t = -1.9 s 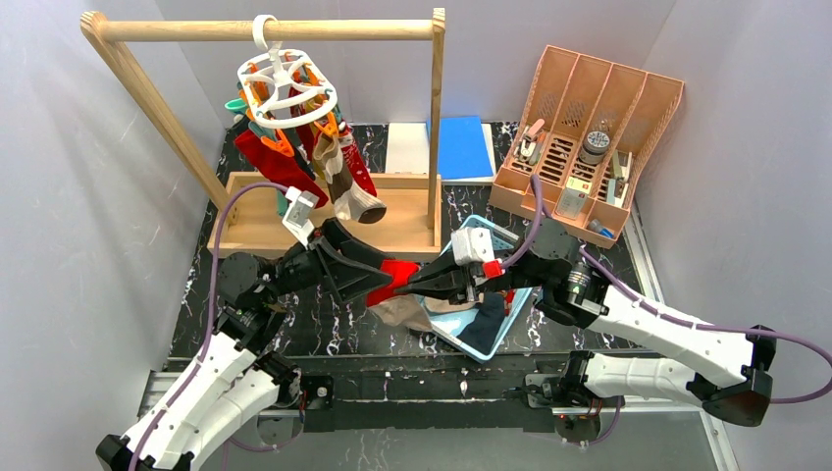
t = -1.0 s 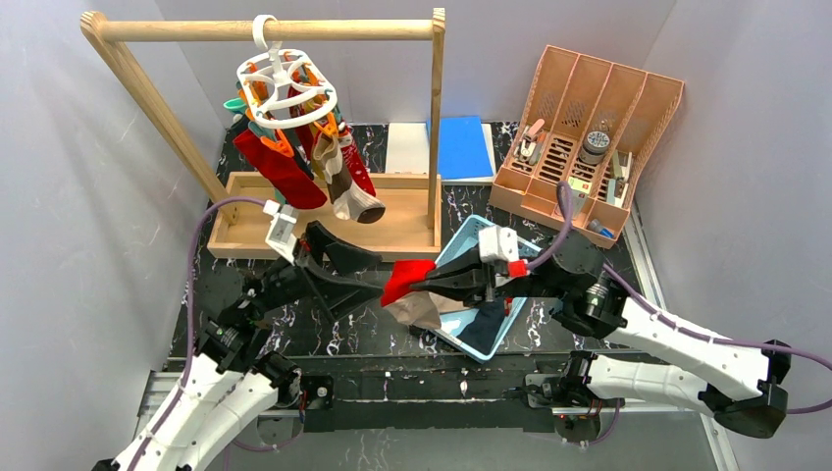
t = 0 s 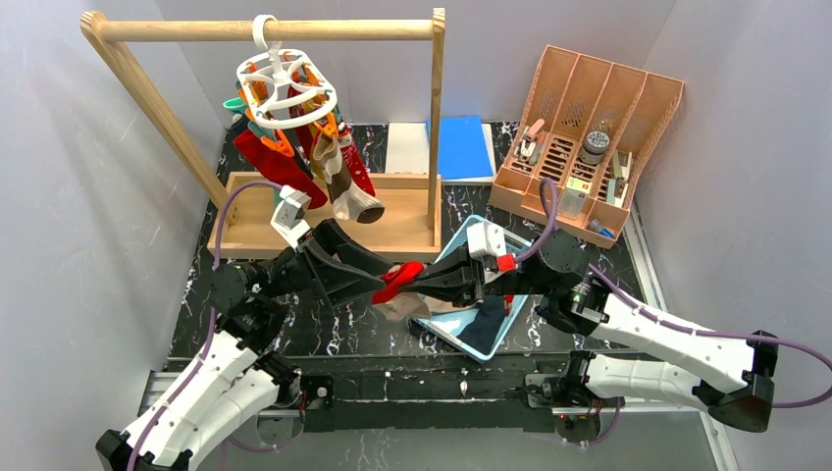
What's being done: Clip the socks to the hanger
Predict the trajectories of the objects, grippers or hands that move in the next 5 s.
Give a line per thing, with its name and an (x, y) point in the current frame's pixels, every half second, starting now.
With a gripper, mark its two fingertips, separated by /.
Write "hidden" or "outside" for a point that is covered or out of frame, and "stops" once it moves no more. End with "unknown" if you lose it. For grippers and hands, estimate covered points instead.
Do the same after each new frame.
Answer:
beige sock with red cuff: (402, 294) (403, 297) (402, 299) (401, 300) (401, 299) (402, 297) (390, 284) (383, 291) (381, 307) stops
robot's left gripper: (394, 266)/(386, 281) (396, 263)/(388, 282) (398, 266)/(392, 284) (394, 274)/(388, 285) (392, 276)/(389, 283) (384, 267)/(384, 268) (369, 253)/(370, 255) (368, 255)/(368, 258) (371, 281)/(371, 284) stops
robot's right gripper: (397, 283)/(397, 283) (397, 284)/(397, 284) (399, 288)/(399, 288) (396, 288)/(396, 288) (395, 284)/(395, 284) (396, 289)/(396, 289) (402, 297)/(401, 289) (399, 307)/(399, 277) (400, 272)/(406, 239) (385, 281)/(394, 253) (389, 280)/(396, 251)

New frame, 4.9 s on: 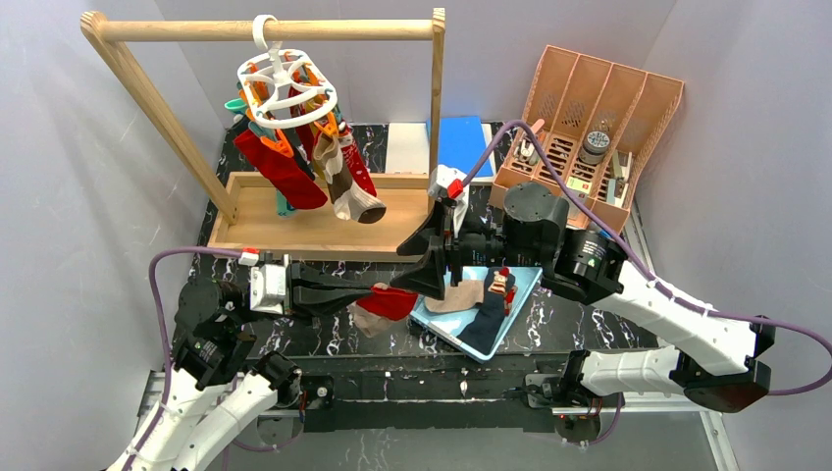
beige sock with red cuff: (381, 308) (379, 307) (377, 306) (371, 299) (376, 275) (394, 243) (394, 243) (391, 243) stops
robot's left gripper: (374, 286)/(374, 289) (371, 285)/(372, 288) (370, 281)/(370, 285) (369, 279)/(370, 282) (361, 247)/(375, 294) (368, 230)/(380, 248) (366, 216)/(386, 222) (372, 222)/(390, 225) (377, 223)/(384, 225) (375, 225)/(383, 228) (377, 233)/(381, 235)
robot's right gripper: (389, 281)/(395, 251) (382, 286)/(388, 258) (383, 292)/(388, 264) (379, 287)/(379, 286) (388, 257)/(388, 257) (398, 234)/(398, 234) (400, 229)/(400, 229) (392, 233)/(392, 233) (388, 236)/(388, 236) (388, 231)/(388, 231) (395, 222)/(395, 222)

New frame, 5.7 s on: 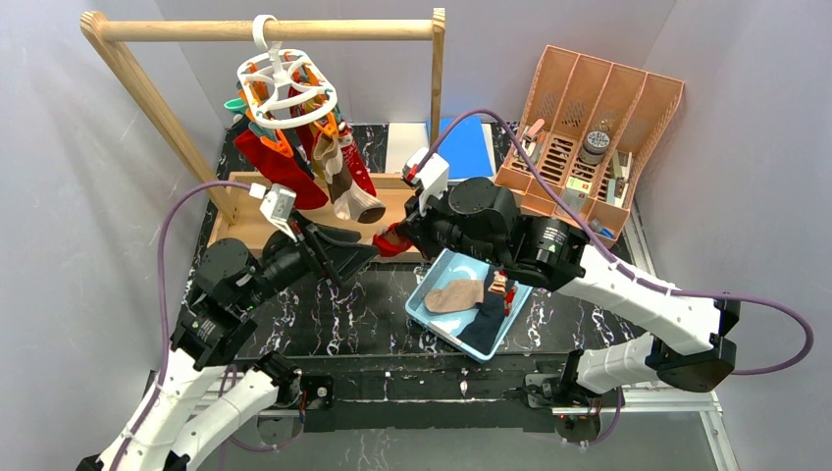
beige sock with red cuff: (391, 243) (385, 259) (379, 273) (376, 275) (368, 277) (352, 274) (313, 261) (276, 247) stops
robot's left gripper: (361, 235)/(377, 247) (345, 243)/(366, 285) (360, 246)/(372, 274) (365, 253)/(372, 274) (369, 263)/(370, 267) (349, 263)/(350, 265) (283, 238)/(286, 239) (258, 231)/(261, 231) stops
robot's right gripper: (396, 227)/(396, 227) (390, 241)/(390, 241) (381, 252)/(381, 252) (378, 255)/(378, 255) (378, 257)/(378, 257) (368, 248)/(387, 219) (314, 170)/(339, 146) (262, 186)/(295, 158) (254, 155)/(292, 130) (248, 150)/(283, 129) (249, 141)/(277, 126)

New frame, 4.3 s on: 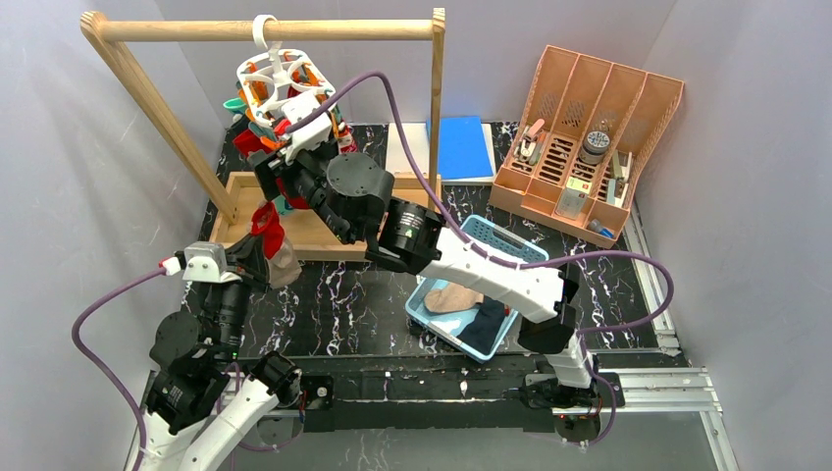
beige sock with red cuff: (274, 245) (276, 246) (278, 247) (279, 247) (279, 244) (286, 229) (289, 218) (285, 213) stops
robot's left gripper: (257, 229)/(261, 230) (260, 231)/(263, 231) (261, 232)/(265, 233) (262, 233)/(265, 233) (261, 230)/(264, 230) (268, 209)/(271, 209) (269, 200)/(272, 200) (267, 196)/(270, 196) (266, 196)/(270, 196) (266, 193)/(269, 194) (267, 188)/(270, 188)
robot's right gripper: (251, 152)/(289, 129) (251, 144)/(279, 128) (248, 145)/(276, 129) (255, 138)/(270, 129) (255, 138)/(269, 131) (258, 144)/(272, 136) (260, 143)/(274, 135) (259, 143)/(273, 135) stops

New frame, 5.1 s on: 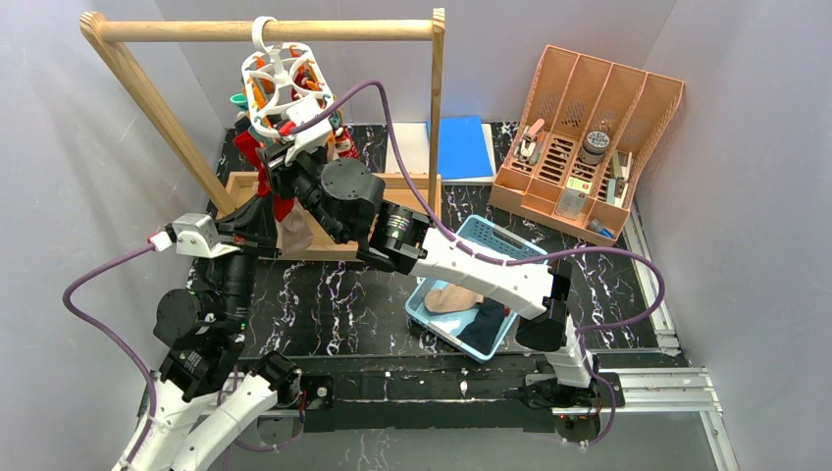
beige sock with red cuff: (285, 212) (287, 212) (293, 209) (298, 195) (299, 194) (303, 190) stops
robot's left gripper: (267, 188)/(270, 189) (267, 186)/(270, 186) (268, 184)/(279, 185) (265, 185)/(316, 202) (229, 231)/(281, 241) (228, 265)/(269, 260) (262, 266)/(301, 257) (253, 275)/(290, 264) stops
robot's right gripper: (258, 149)/(272, 142) (253, 155)/(276, 143) (250, 166)/(296, 138) (319, 185)/(358, 157) (398, 228)/(433, 206) (429, 219)/(470, 211) (438, 214)/(470, 208) (343, 179)/(375, 162) (300, 160)/(332, 145) (287, 147)/(315, 131) (269, 150)/(294, 137)

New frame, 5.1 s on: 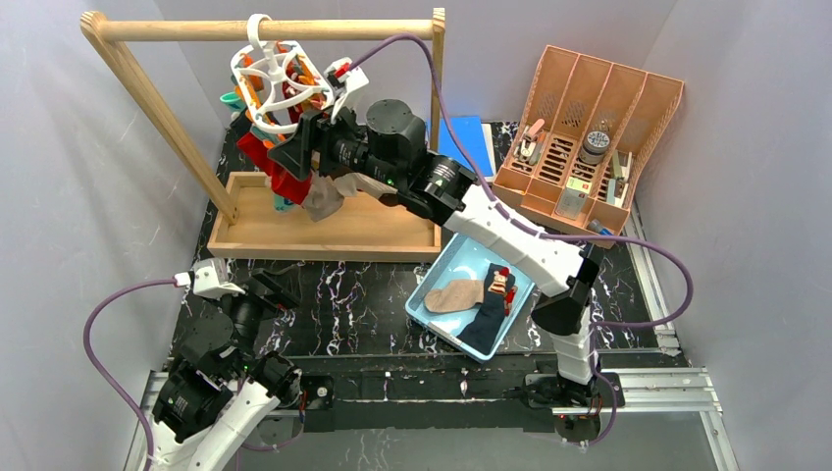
beige sock with red cuff: (306, 186) (279, 189) (334, 169) (324, 175) (280, 205) (298, 163) (312, 173) (292, 183) (279, 187) (264, 188) (251, 195)
white round clip hanger: (281, 86) (264, 87) (266, 82) (264, 82) (261, 85) (257, 82) (265, 83) (262, 85) (260, 87) (258, 88) (254, 88)
robot's right gripper: (270, 150)/(294, 137) (267, 149)/(289, 139) (284, 128)/(306, 121) (274, 140)/(297, 129) (256, 155)/(280, 139) (288, 126)/(319, 116) (293, 129)/(328, 118) (319, 146)/(356, 129) (358, 183)/(393, 164) (341, 169)/(384, 152) (293, 176)/(333, 146)

